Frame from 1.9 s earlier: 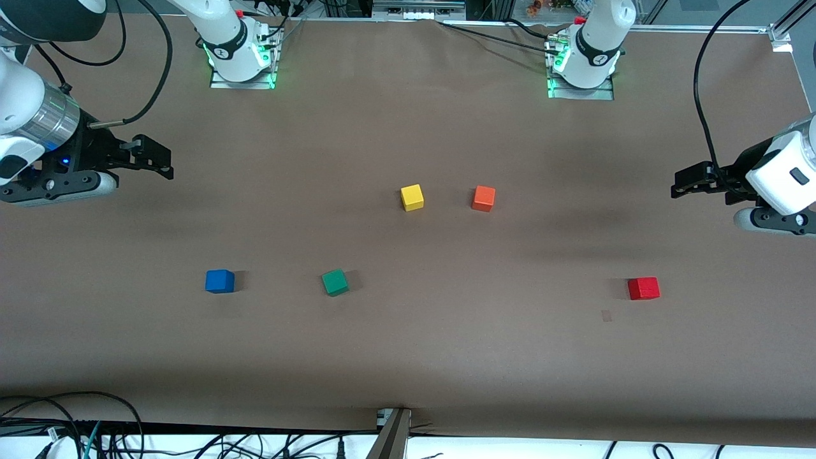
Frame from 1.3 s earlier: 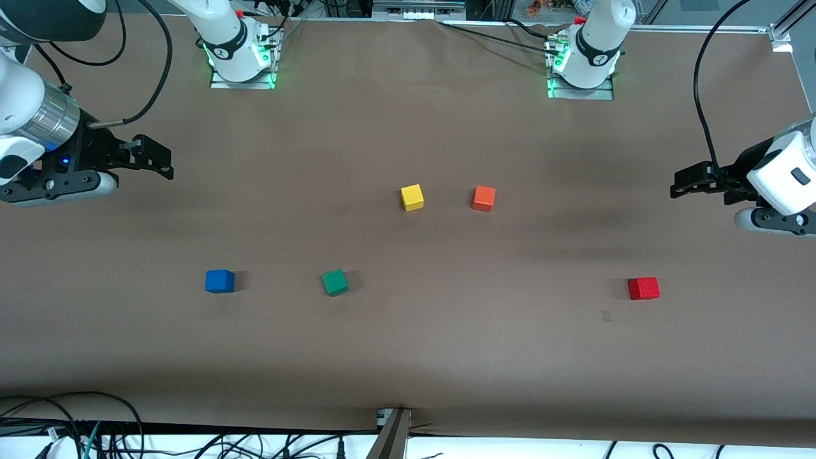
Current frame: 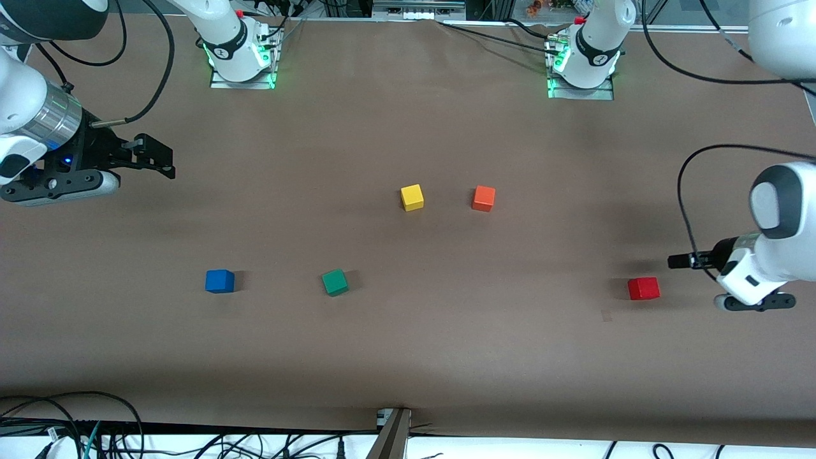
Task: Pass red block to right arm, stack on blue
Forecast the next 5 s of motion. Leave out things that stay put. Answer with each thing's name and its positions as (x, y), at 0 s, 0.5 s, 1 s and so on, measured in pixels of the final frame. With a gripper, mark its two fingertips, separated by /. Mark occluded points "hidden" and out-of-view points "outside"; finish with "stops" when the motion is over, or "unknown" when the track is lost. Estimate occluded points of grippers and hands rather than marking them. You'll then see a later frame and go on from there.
red block: (644, 288) (644, 288) (643, 288) (629, 293) (616, 298) (599, 301) (549, 281) (498, 262) (452, 243) (425, 227) (396, 221)
robot's left gripper: (670, 264)/(709, 262) (636, 285)/(671, 283) (628, 289)/(663, 288) (632, 289)/(653, 288) (623, 293)/(644, 293) (588, 294)/(609, 305) (513, 275)/(533, 294) (487, 259)/(501, 284) (445, 226)/(454, 255) (421, 210)/(427, 241) (389, 207)/(394, 237)
robot's right gripper: (120, 183)/(170, 175) (120, 183)/(170, 175) (120, 183)/(170, 175) (120, 183)/(170, 175) (120, 182)/(171, 174) (121, 182)/(171, 174) (121, 182)/(171, 174) (124, 184)/(174, 176) (146, 202)/(193, 194) (180, 216)/(219, 208) (248, 201)/(268, 190)

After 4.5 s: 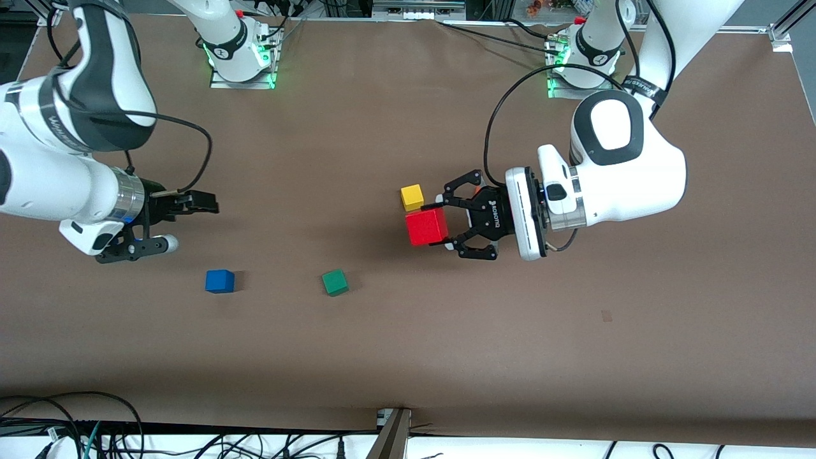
red block: (426, 227) (397, 221) (369, 215) (359, 216) (349, 217) (340, 220) (333, 223) stops
robot's left gripper: (421, 210)/(428, 241) (391, 208)/(396, 237) (366, 199)/(371, 229) (350, 197)/(355, 227) (347, 200)/(352, 231) (329, 203)/(335, 233) stops
robot's right gripper: (177, 216)/(217, 209) (246, 202)/(267, 190) (288, 212)/(280, 208) (314, 216)/(302, 225) (330, 214)/(317, 226) (338, 216)/(326, 229) (339, 217)/(327, 229) (338, 220)/(327, 233) (337, 222)/(327, 234) stops

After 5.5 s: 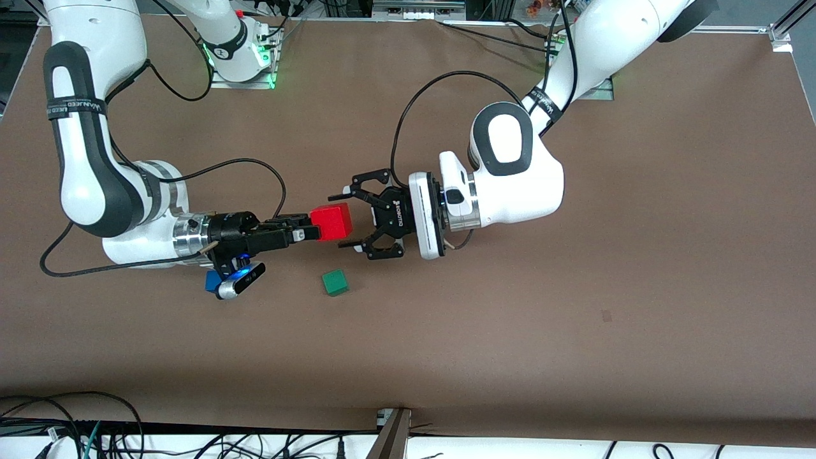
red block: (330, 222) (315, 227) (276, 231) (227, 239) (194, 258) (192, 272) (200, 277) stops
robot's left gripper: (329, 201)/(338, 242) (353, 214)/(365, 265) (419, 229)/(427, 275) (500, 245)/(513, 281) (599, 254)/(630, 280) (707, 246)/(756, 268) (728, 207)/(782, 214) (702, 185)/(753, 187) (692, 182)/(742, 185) stops
robot's right gripper: (331, 222)/(323, 230) (315, 228)/(307, 236) (266, 233)/(270, 236) (207, 244)/(225, 243) (173, 264)/(195, 260) (176, 275)/(198, 272) (187, 281)/(208, 280) (189, 280)/(210, 280) (187, 281)/(208, 281) (188, 283)/(209, 284) (195, 283)/(215, 284)

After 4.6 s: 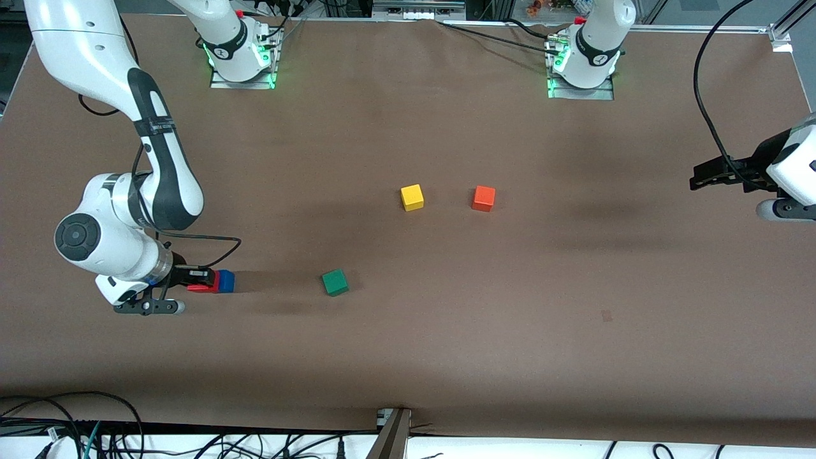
robot's right gripper: (188, 283)/(209, 284) (195, 284)/(216, 284) (195, 284)/(216, 284) (195, 283)/(216, 283) (195, 281)/(216, 281) (195, 281)/(216, 281) (179, 283)/(216, 283) (149, 270)/(191, 269) (120, 215)/(167, 214) (105, 170)/(153, 170) (100, 169)/(149, 168)

